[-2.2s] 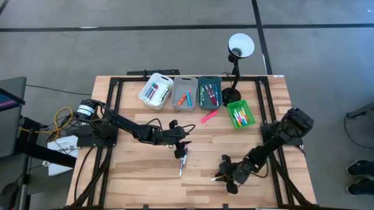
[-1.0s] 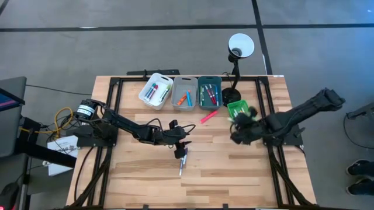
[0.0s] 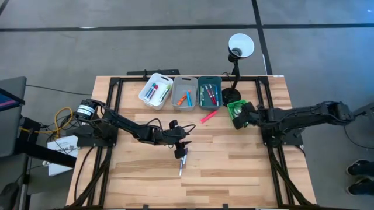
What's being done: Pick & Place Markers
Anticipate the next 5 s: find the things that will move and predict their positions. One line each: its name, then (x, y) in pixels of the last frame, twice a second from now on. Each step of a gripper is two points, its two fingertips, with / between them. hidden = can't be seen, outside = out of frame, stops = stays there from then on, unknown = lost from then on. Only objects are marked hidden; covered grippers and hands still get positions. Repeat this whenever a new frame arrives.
white marker with pink cap: hidden hidden hidden (182, 151) (181, 151) hidden (174, 142) (174, 142) (175, 141) (178, 141) (181, 142)
robot's left gripper: (190, 135)/(191, 141) (190, 135)/(191, 141) (189, 136)/(191, 143) (180, 149)/(181, 155) (180, 143)/(183, 149) (180, 140)/(182, 146) (179, 139)/(181, 146) (167, 138)/(170, 144) (171, 141)/(171, 142) (175, 141)/(176, 142) (178, 143)/(178, 143)
robot's right gripper: (240, 113)/(241, 113) (239, 114)/(242, 113) (232, 110)/(236, 107) (228, 117)/(231, 114) (223, 121)/(226, 117) (223, 120)/(226, 117) (219, 123)/(222, 119) (213, 125)/(215, 121) (198, 132)/(199, 127) (186, 142)/(186, 137) (184, 143)/(183, 138)

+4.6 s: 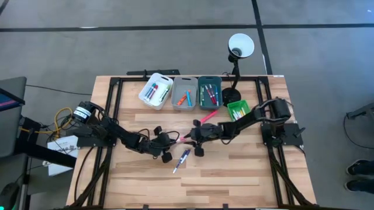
white marker with pink cap: (178, 141) (181, 142) (182, 143) (186, 142) hidden (239, 118) hidden hidden hidden hidden hidden
robot's left gripper: (176, 141)/(176, 142) (178, 143)/(178, 144) (178, 143)/(178, 144) (178, 140)/(179, 145) (177, 140)/(179, 145) (177, 140)/(179, 145) (178, 140)/(179, 145) (179, 151)/(180, 156) (176, 157)/(177, 163) (180, 165)/(181, 171) (180, 162)/(180, 168)
robot's right gripper: (184, 143)/(184, 138) (184, 143)/(183, 138) (184, 143)/(183, 141) (188, 142)/(188, 140) (220, 118)/(221, 116) (243, 116)/(245, 115) (242, 120)/(244, 119) (241, 122)/(245, 118) (232, 117)/(237, 113) (226, 118)/(230, 113) (226, 118)/(229, 114)

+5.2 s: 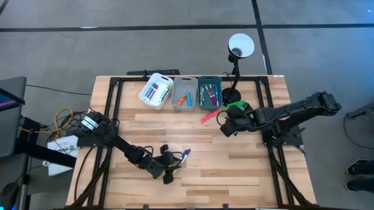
dark blue pen: (180, 162) (181, 161) (184, 161) (183, 161) (180, 159) (182, 153) (186, 150) (189, 147) (201, 138) (214, 114) (217, 99)
white marker with purple cap: (186, 156) (185, 157) (182, 158) (184, 160) (189, 164) stops
robot's left gripper: (180, 161)/(181, 167) (179, 161)/(181, 166) (176, 160)/(177, 164) (176, 162)/(176, 163) (177, 158)/(177, 160) (179, 154)/(179, 155) (184, 149)/(185, 151) (185, 149)/(185, 151) (184, 144)/(186, 149) (181, 122)/(185, 128) (179, 114)/(184, 119)
robot's right gripper: (226, 118)/(229, 114) (226, 117)/(229, 114) (223, 117)/(226, 114) (220, 122)/(223, 118) (207, 140)/(208, 136) (191, 153)/(191, 146) (189, 152)/(189, 145) (189, 151)/(189, 148) (192, 147)/(192, 145) (212, 113)/(213, 110) (219, 95)/(220, 93)

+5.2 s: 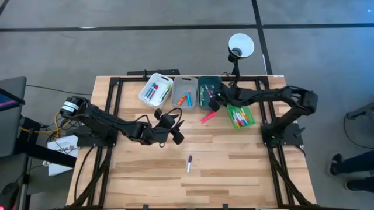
white marker with purple cap: (189, 164) (189, 164) (189, 164) (189, 164) (196, 166) (195, 165) (195, 162) (195, 160) (195, 157) (197, 155) (198, 152)
robot's left gripper: (180, 115)/(184, 120) (180, 118)/(183, 122) (186, 128)/(189, 132) (191, 152)/(192, 157) (187, 159)/(189, 164) (192, 163)/(193, 168) (192, 162)/(194, 168) (191, 160)/(191, 161) (192, 156)/(193, 157) (194, 154)/(194, 156) (195, 152)/(195, 153)
robot's right gripper: (217, 95)/(217, 94) (215, 97)/(218, 92) (210, 94)/(213, 87) (212, 92)/(215, 86) (209, 96)/(211, 90) (209, 96)/(211, 90) (206, 102)/(208, 96) (204, 124)/(204, 117) (206, 156)/(205, 150) (201, 154)/(200, 150) (200, 153)/(200, 151)

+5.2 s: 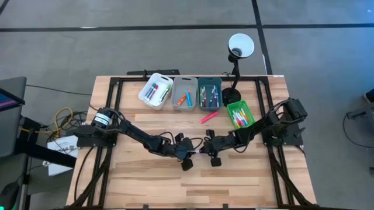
white marker with purple cap: (199, 151) hidden (240, 118) (238, 117) hidden hidden hidden hidden hidden hidden hidden
bright pink marker: (209, 117) (209, 117) (209, 117) (209, 117) (209, 117) (209, 117) (210, 117) (209, 117) (205, 113) (185, 102) (162, 91)
robot's left gripper: (195, 150)/(196, 152) (195, 139)/(197, 144) (195, 139)/(197, 144) (198, 131)/(200, 137) (199, 116)/(202, 122) (201, 118)/(204, 123) (203, 118)/(205, 124) (202, 119)/(203, 121) (203, 121)/(205, 123) (178, 104)/(180, 106) (157, 98)/(159, 99)
robot's right gripper: (200, 153)/(200, 151) (220, 134)/(220, 132) (245, 117)/(247, 116) (242, 119)/(245, 117) (242, 119)/(247, 114) (241, 118)/(246, 114) (236, 117)/(240, 113) (231, 116)/(234, 112) stops

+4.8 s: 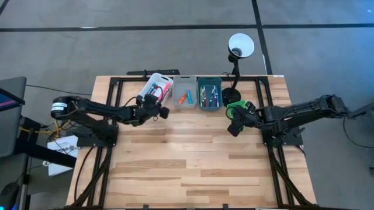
bright pink marker: (164, 91) (160, 89) (157, 90) (155, 94) stops
robot's left gripper: (160, 99)/(162, 100) (155, 96)/(157, 97) (154, 95)/(158, 96) (156, 93)/(160, 96) (146, 108)/(146, 108) (144, 117)/(144, 117) stops
robot's right gripper: (230, 118)/(233, 114) (230, 118)/(233, 114) (230, 118)/(233, 114) (231, 115)/(234, 111) (243, 122)/(242, 118) (239, 128)/(239, 124) stops

